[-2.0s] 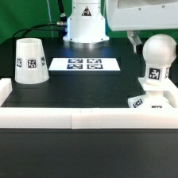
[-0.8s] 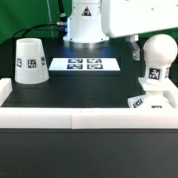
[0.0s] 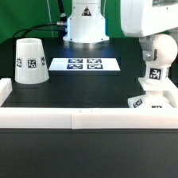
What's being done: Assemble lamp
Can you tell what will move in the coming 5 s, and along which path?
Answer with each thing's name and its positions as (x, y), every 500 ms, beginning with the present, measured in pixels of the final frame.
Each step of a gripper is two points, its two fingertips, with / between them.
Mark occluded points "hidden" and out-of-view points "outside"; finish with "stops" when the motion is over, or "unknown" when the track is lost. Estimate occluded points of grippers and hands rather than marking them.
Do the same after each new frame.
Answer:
white lamp bulb: (159, 58) (159, 58) (159, 59) (159, 59) (159, 58) (157, 57) (155, 57) (155, 57) (156, 58) stops
gripper: (152, 59)/(170, 52) (154, 59)/(162, 52) (155, 58)/(159, 53) (152, 58)/(161, 53) (146, 58)/(167, 53) (140, 56)/(170, 54) (136, 56)/(170, 54) (138, 56)/(171, 56) (139, 56)/outside (144, 57)/outside (148, 59)/(171, 54)

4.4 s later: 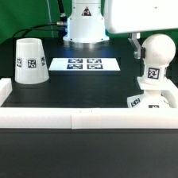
gripper: (144, 57)/outside (148, 59)/(173, 54) (153, 59)/(166, 53) (154, 59)/(159, 54) (154, 59)/(159, 54) (148, 58)/(165, 55) (144, 56)/(172, 54) (140, 56)/(173, 54) (137, 56)/(172, 56) (136, 56)/(176, 55) (140, 53)/outside

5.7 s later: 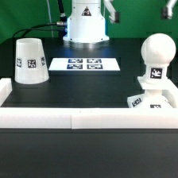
gripper: (119, 22)/(160, 19) (108, 17)/(148, 14) (100, 20)/(138, 17) (83, 33)/(116, 31) (82, 36)/(115, 33) (61, 36)/(89, 34) (53, 35)/(81, 33) (39, 35)/(68, 32) (32, 37)/(61, 34) (29, 44)/(57, 42) (29, 49)/(56, 47)

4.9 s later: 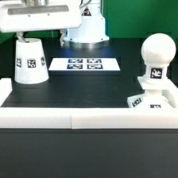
white lamp shade: (31, 62) (31, 62) (35, 57) (45, 50) (54, 40) (61, 36) (69, 32) (82, 22) (95, 19) (108, 15) (119, 11)
gripper: (29, 49)/(56, 47) (35, 49)/(50, 48) (42, 48)/(44, 48) (51, 42)/(52, 42) (63, 27)/(65, 26) (63, 28)/(65, 27) (79, 16)/(81, 16) (94, 6)/(96, 5) (104, 6)/(106, 6) outside outside

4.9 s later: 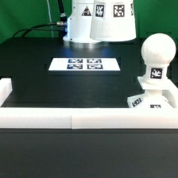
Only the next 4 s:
white lamp shade: (113, 13) (138, 5) (154, 12) (153, 16) (154, 33) (153, 48) (150, 57) (137, 60) (137, 63)
white lamp bulb: (157, 58) (157, 58) (157, 58) (156, 57) (154, 57) (152, 58) hidden hidden hidden
white lamp base: (152, 98) (152, 98) (152, 98) (151, 97) (149, 97) (148, 97) (144, 98) (133, 99) (133, 99)
gripper: outside outside outside outside (172, 10)/(174, 9) (172, 32)/(174, 31) (169, 35)/(176, 34) (154, 33)/outside (158, 13)/outside

